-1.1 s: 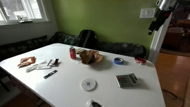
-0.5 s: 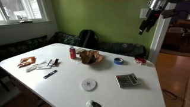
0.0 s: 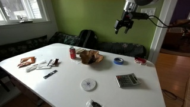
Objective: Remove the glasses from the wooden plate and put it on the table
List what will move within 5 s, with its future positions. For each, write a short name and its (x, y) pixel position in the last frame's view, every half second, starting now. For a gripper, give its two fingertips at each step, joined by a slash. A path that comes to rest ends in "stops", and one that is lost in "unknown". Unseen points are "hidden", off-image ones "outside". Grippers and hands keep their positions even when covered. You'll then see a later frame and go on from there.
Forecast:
black glasses: (92, 59) (92, 59) (92, 59) (92, 59) (92, 59) (92, 59) (92, 59) (92, 59) (92, 58) (93, 54) (95, 49)
gripper: (125, 33)/(116, 34) (119, 34)/(111, 35) (116, 34)/(107, 33) (102, 44)/(94, 43) (98, 49)/(90, 48) (100, 52)/(92, 51) (98, 55)/(90, 54) (96, 56)/(89, 54) (93, 56)/(90, 56) (90, 53)/(89, 53) (92, 48)/(91, 48)

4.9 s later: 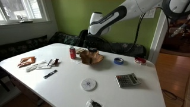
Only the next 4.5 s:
black glasses: (93, 50) (100, 48) (111, 54) (122, 60) (130, 63) (136, 66) (142, 68) (144, 68) stops
gripper: (90, 50)/(89, 49) (99, 47)/(98, 47) (111, 52)/(110, 51) (126, 60)/(125, 60) (131, 58)/(131, 58) (144, 62)/(143, 61) (153, 62)/(153, 62) (152, 64)/(151, 64) (149, 65)/(148, 64) (150, 67)/(147, 64)

